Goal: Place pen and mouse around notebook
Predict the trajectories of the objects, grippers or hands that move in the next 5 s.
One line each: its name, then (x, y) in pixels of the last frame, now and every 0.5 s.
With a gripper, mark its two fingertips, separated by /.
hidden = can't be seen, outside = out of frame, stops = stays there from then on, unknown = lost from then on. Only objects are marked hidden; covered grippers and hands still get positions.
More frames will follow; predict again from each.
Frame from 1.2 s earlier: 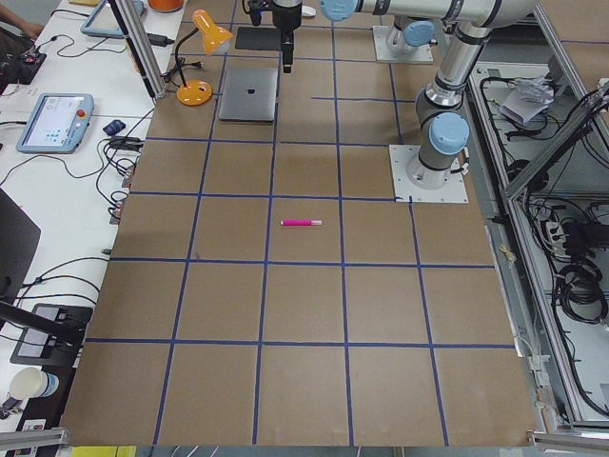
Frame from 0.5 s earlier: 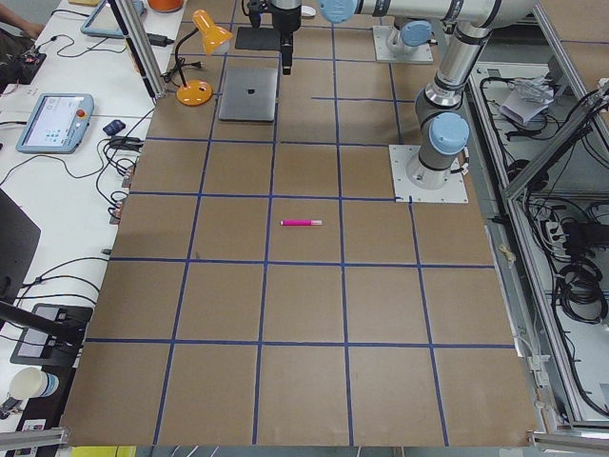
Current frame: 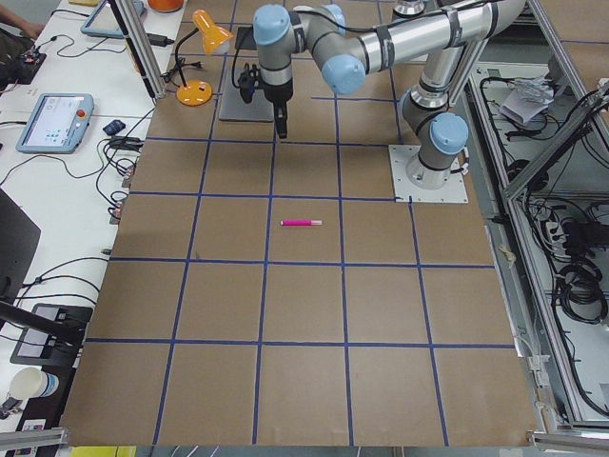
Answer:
pink pen: (302, 223) (302, 223) (302, 223) (302, 223) (301, 219) (300, 214) (300, 199) (302, 153) (306, 118) (307, 93) (303, 93)
white computer mouse: (304, 11) (304, 11) (304, 11) (304, 11) (304, 11) (304, 11) (304, 11) (304, 11) (281, 10) (261, 14) (255, 29)
right gripper: (283, 138)/(282, 131) (290, 169)/(289, 161) (298, 201)/(296, 190) (305, 232)/(304, 220) (305, 225)/(304, 215) (305, 218)/(304, 211) (305, 201)/(304, 195) (308, 154)/(304, 149) (310, 117)/(305, 115) (309, 90)/(304, 90) (305, 89)/(298, 89)
left gripper: outside outside outside (302, 13)/(302, 6) (301, 14)/(302, 6) (301, 15)/(302, 7) (301, 15)/(302, 7) (302, 14)/(302, 7) (279, 14)/(279, 6) (258, 19)/(259, 10) (251, 32)/(252, 24)

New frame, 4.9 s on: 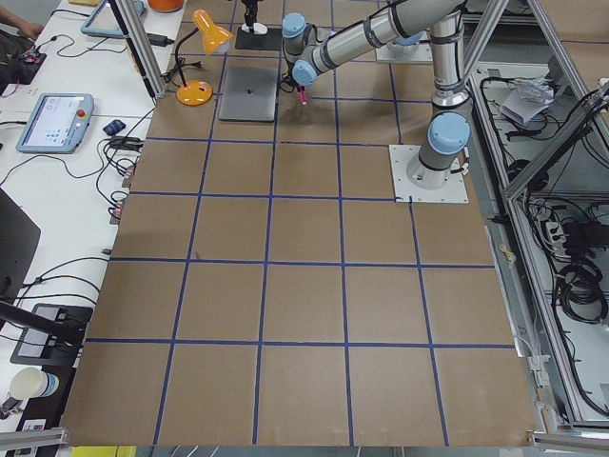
right gripper: (304, 89)/(299, 89) (307, 89)/(296, 89) (309, 88)/(293, 89) (305, 82)/(291, 82) (299, 80)/(290, 79) (296, 87)/(291, 84) (294, 85)/(290, 81) (291, 81)/(289, 77) stops

